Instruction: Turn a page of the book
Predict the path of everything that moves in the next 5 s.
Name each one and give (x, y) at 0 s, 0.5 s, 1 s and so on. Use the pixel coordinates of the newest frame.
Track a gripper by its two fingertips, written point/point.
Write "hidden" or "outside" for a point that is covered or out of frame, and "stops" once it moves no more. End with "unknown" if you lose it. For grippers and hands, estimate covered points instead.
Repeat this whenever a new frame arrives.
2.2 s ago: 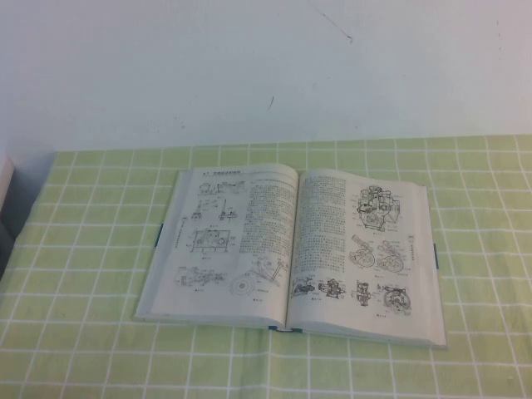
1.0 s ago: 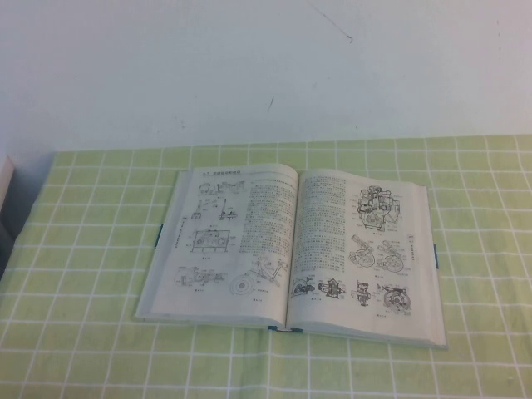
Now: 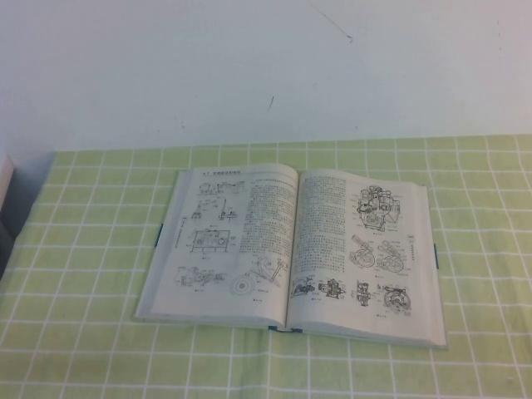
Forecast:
printed book page: (361, 254) (361, 254) (361, 254) (361, 254) (361, 254) (361, 254) (361, 254) (359, 252) (355, 250) (351, 247) (347, 244)
robot's left gripper: outside outside outside outside (120, 218)/(120, 218) (187, 221)/(187, 221) (180, 239)/(180, 239) (182, 252)/(182, 252) stops
robot's right gripper: outside outside outside outside outside (466, 267)/(477, 262) (409, 259)/(428, 254) (396, 276)/(418, 274) (383, 265)/(404, 265) (400, 268)/(423, 267) (383, 267)/(404, 267)

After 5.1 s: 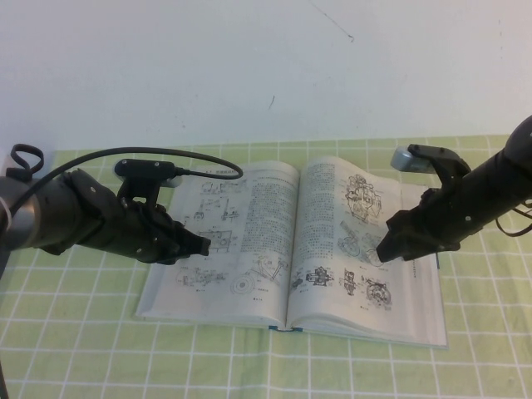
printed book page: (347, 244) (347, 246) (347, 246) (342, 237) (332, 226) (327, 215) (345, 210) (340, 213) (338, 215) (328, 209) (274, 211)
robot's left gripper: (182, 251)/(182, 251) (182, 251)/(183, 251) (186, 251)/(186, 251) (243, 218)/(243, 218) (280, 201)/(280, 201) (294, 239)/(294, 239) (350, 354)/(350, 355) (400, 347)/(400, 347) (347, 299)/(347, 299) (344, 297)/(344, 297) (340, 278)/(340, 278)
robot's right gripper: (379, 264)/(399, 264) (358, 245)/(376, 246) (380, 273)/(400, 273) (360, 262)/(377, 263) (346, 256)/(361, 259) (331, 221)/(345, 227) (324, 207)/(337, 216) (319, 203)/(331, 214) (323, 216)/(336, 225) (344, 211)/(357, 216) (395, 242)/(405, 239)

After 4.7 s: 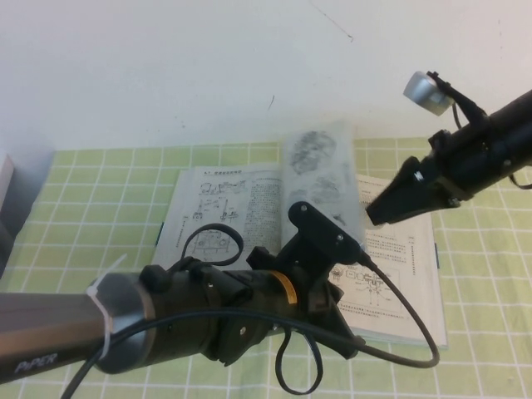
printed book page: (320, 204) (244, 216) (238, 227) (232, 239) (229, 245) stops
robot's left gripper: (340, 290)/(340, 290) (337, 274)/(337, 274) (244, 272)/(244, 272) (98, 178)/(98, 178) (96, 288)/(96, 288) (101, 269)/(101, 269) (101, 269)/(101, 269) outside outside outside outside
robot's right gripper: (369, 220)/(381, 220) (381, 256)/(383, 255) (368, 302)/(368, 302) outside outside outside outside stops

